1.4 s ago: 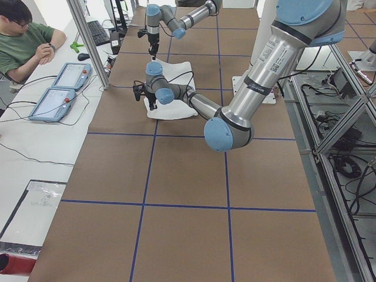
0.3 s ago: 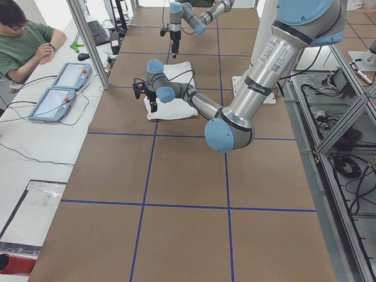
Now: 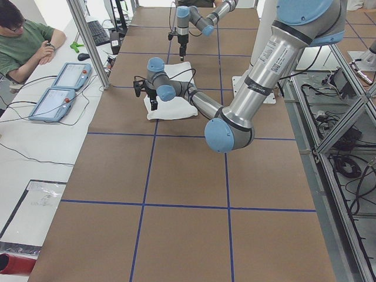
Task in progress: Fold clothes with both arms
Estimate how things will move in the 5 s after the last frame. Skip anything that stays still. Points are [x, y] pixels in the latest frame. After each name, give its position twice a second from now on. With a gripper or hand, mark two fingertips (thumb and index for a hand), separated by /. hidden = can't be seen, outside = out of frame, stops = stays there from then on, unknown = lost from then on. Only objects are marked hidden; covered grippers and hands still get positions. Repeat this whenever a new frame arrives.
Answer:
white cloth: [170, 90] [170, 90] [170, 90] [170, 90] [179, 81] [188, 71] [200, 68] [210, 66] stops
hand on the left: [48, 42]/[53, 48] [49, 43]/[54, 49] [50, 45]/[55, 50] [51, 46]/[56, 51] [51, 49]/[55, 53] [51, 52]/[55, 55] stops
hand on the right: [42, 59]/[39, 63] [43, 59]/[40, 63] [43, 59]/[40, 63] [43, 59]/[40, 63] [52, 52]/[53, 55] [61, 45]/[66, 47] [67, 45]/[74, 45] [72, 47]/[80, 43] [69, 42]/[76, 40] stops
robot's left gripper: [153, 110]/[150, 98] [153, 108]/[150, 96] [153, 108]/[150, 95] [153, 107]/[150, 95] [153, 105]/[150, 93] [153, 105]/[151, 92] [153, 103]/[151, 91] [154, 102]/[152, 89] [157, 100]/[155, 87] [175, 96]/[172, 84] [195, 92]/[191, 81]
robot's right gripper: [183, 61]/[185, 56] [187, 66]/[189, 61] [188, 67]/[189, 63] [188, 65]/[189, 65] [193, 55]/[193, 54] [208, 46]/[208, 46] [230, 49]/[230, 49] [244, 51]/[244, 51] [230, 53]/[229, 49] [204, 42]/[206, 40] [194, 36]/[196, 34]

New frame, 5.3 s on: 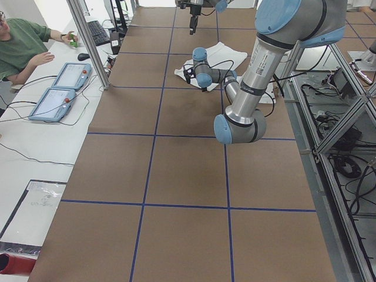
white cloth: [211, 66] [211, 66] [211, 66] [211, 66] [210, 67] [205, 71] [198, 75] [188, 80] [179, 84] [171, 86] [168, 87]
robot's left gripper: [203, 91]/[199, 80] [210, 92]/[205, 82] [210, 91]/[206, 83] [210, 91]/[207, 85] [210, 87]/[209, 87] [198, 89]/[198, 89] [180, 92]/[180, 91] [164, 94]/[163, 93] [148, 94]/[148, 93] [138, 92]/[138, 91] [134, 92]/[134, 91]

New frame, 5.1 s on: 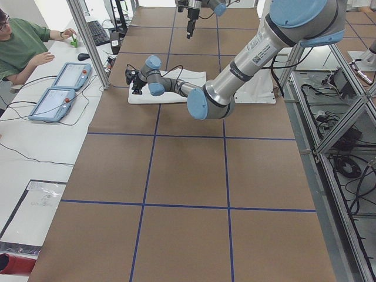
hand on the right: [70, 36]/[76, 33] [71, 37]/[77, 35] [71, 38]/[77, 35] [71, 38]/[77, 35] [71, 38]/[77, 36] [71, 38]/[77, 38] [71, 39]/[76, 39] stops
robot's left gripper: [134, 93]/[133, 91] [131, 96]/[130, 84] [142, 98]/[143, 85] [164, 100]/[166, 86] [170, 102]/[172, 87] [170, 102]/[172, 87] [170, 103]/[172, 88] stops
robot's right gripper: [189, 39]/[191, 37] [184, 45]/[186, 42] [172, 57]/[175, 52] [159, 66]/[161, 60] [148, 72]/[150, 63] [144, 73]/[144, 63] [140, 74]/[141, 65] [140, 75]/[141, 65] [141, 75]/[141, 65] [140, 74]/[140, 64] [140, 71]/[139, 61]

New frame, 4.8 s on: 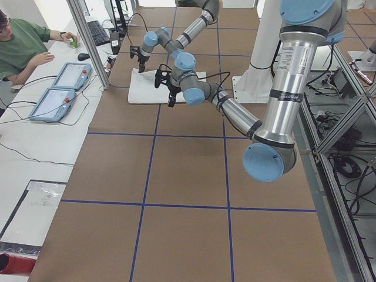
robot's right gripper: [140, 72]/[140, 62] [142, 70]/[141, 60] [143, 70]/[141, 60] [142, 71]/[141, 61] [146, 72]/[144, 63] [150, 72]/[148, 63] [154, 72]/[152, 63] [157, 73]/[156, 64] [160, 72]/[159, 63] [162, 70]/[160, 61] [163, 69]/[161, 60]

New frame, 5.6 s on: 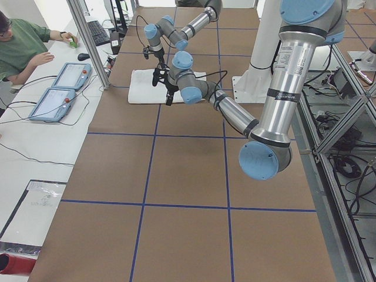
robot's left gripper: [167, 104]/[169, 90] [167, 104]/[169, 90] [167, 104]/[169, 89] [167, 103]/[169, 89] [167, 103]/[169, 89] [167, 103]/[169, 89] [168, 103]/[170, 89] [181, 102]/[180, 87] [202, 97]/[198, 86] [204, 100]/[199, 89] [208, 100]/[203, 90]
robot's right gripper: [166, 70]/[164, 61] [169, 72]/[168, 63] [174, 71]/[173, 63] [177, 73]/[176, 64] [182, 69]/[181, 61] [186, 67]/[184, 59] [188, 64]/[186, 56] [189, 59]/[188, 52] [191, 56]/[191, 49] stops

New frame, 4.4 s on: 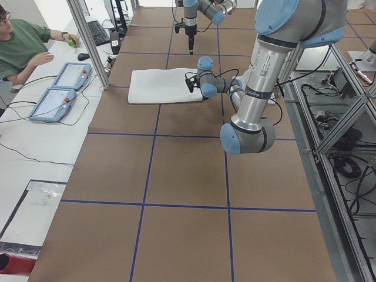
robot's left gripper: [204, 99]/[199, 88] [207, 100]/[202, 89] [208, 99]/[204, 90] [207, 99]/[204, 92] [208, 101]/[203, 91] [207, 101]/[202, 92] [205, 99]/[202, 94] [204, 98]/[203, 94] [203, 96]/[202, 95] [203, 93]/[203, 92] [203, 92]/[203, 91]
robot's right gripper: [192, 55]/[192, 49] [192, 55]/[193, 49] [192, 55]/[193, 49] [192, 55]/[193, 49] [192, 56]/[193, 50] [193, 56]/[194, 50] [193, 56]/[194, 50] [193, 57]/[194, 50] [194, 58]/[195, 52] [196, 63]/[199, 56] [194, 74]/[200, 68]

